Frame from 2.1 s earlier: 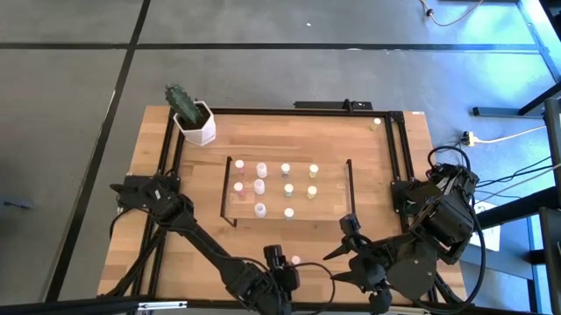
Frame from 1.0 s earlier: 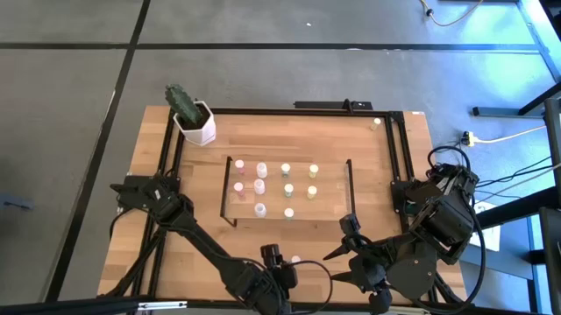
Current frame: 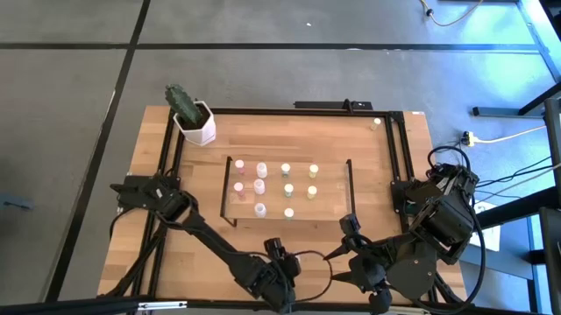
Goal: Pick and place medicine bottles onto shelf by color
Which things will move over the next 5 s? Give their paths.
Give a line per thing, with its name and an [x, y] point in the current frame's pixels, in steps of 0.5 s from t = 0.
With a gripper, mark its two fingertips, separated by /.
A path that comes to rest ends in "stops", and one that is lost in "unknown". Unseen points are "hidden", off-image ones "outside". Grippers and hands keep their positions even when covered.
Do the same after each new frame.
pink medicine bottle: [295, 262] hidden hidden hidden hidden hidden [267, 254] [262, 251] [257, 248] [252, 245] [242, 231]
robot's left gripper: [293, 255]/[297, 270] [295, 253]/[299, 268] [296, 252]/[300, 265] [297, 257]/[298, 263] [295, 264]/[296, 270] [292, 267]/[294, 274] [269, 249]/[272, 255] [260, 234]/[263, 240] [259, 233]/[263, 239] [254, 240]/[258, 245] [255, 235]/[259, 241]

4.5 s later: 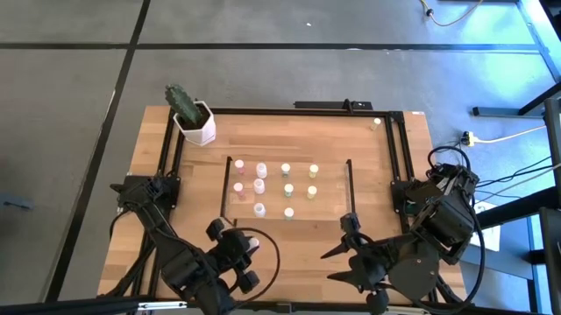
pink medicine bottle: [252, 245] [242, 231] [231, 217] [235, 213] stops
robot's left gripper: [254, 240]/[258, 245] [255, 235]/[259, 241] [234, 213]/[238, 217] [233, 207]/[237, 211] [239, 205]/[243, 210] [238, 207]/[242, 211] [238, 208]/[242, 212] [238, 206]/[243, 210] [236, 201]/[246, 210] [233, 199]/[244, 210] [231, 198]/[241, 208]
robot's right gripper: [327, 276]/[321, 258] [325, 271]/[320, 253] [325, 271]/[320, 253] [321, 263]/[318, 245] stops

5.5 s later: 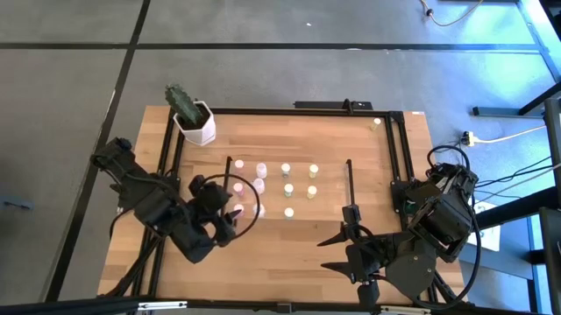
robot's left gripper: [233, 197]/[241, 210] [230, 201]/[238, 216] [230, 200]/[238, 215] [233, 194]/[241, 208] [234, 189]/[243, 203] [237, 177]/[246, 192] stops
robot's right gripper: [321, 264]/[318, 246] [321, 265]/[318, 246] [322, 196]/[327, 181] [336, 141]/[344, 130] [375, 126]/[385, 124] [377, 133]/[387, 132] [377, 138]/[386, 138] [377, 138]/[386, 138] [374, 137]/[384, 137] [373, 136]/[382, 136] [371, 133]/[387, 134]

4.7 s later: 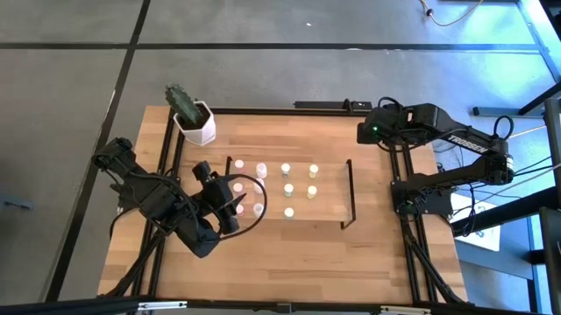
robot's right gripper: [373, 135]/[382, 136] [371, 132]/[389, 133] [372, 131]/[389, 131] [374, 122]/[392, 122] [378, 118]/[396, 116] [371, 120]/[386, 116] [369, 122]/[384, 117] [373, 127]/[387, 121] [369, 123]/[382, 117] [368, 127]/[381, 122] [368, 129]/[381, 123]

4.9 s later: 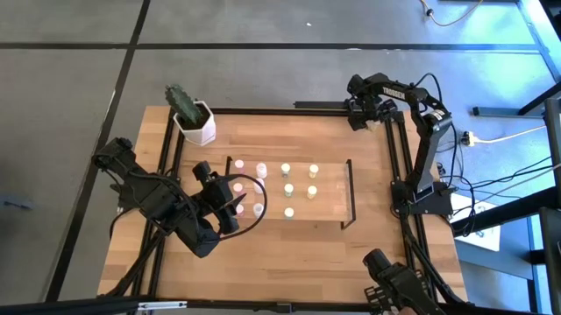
yellow medicine bottle: [375, 124] [374, 124] [373, 123] hidden hidden [370, 124] [356, 155] [347, 194] hidden hidden hidden
robot's right gripper: [368, 129]/[381, 123] [371, 128]/[378, 124] [369, 129]/[374, 126] [372, 117]/[377, 113] [372, 108]/[378, 104] [369, 129]/[374, 122] [348, 158]/[349, 149] [345, 206]/[342, 196] [334, 224]/[331, 215] [321, 220]/[319, 211] [317, 219]/[315, 210]

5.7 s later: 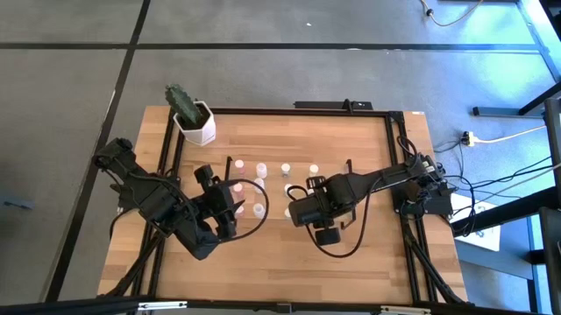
robot's left gripper: [238, 184]/[245, 200] [238, 190]/[243, 206] [238, 190]/[243, 206] [238, 190]/[243, 206] [238, 189]/[243, 206] [238, 190]/[243, 206] [236, 199]/[240, 215] [237, 215]/[240, 233] stops
robot's right gripper: [315, 219]/[314, 210] [314, 216]/[313, 208] [320, 218]/[319, 210] [322, 217]/[321, 209] [331, 233]/[331, 224] [348, 260]/[347, 251] [345, 283]/[344, 274] [342, 281]/[342, 273] [344, 279]/[344, 271] [351, 287]/[350, 278] [351, 285]/[350, 277]

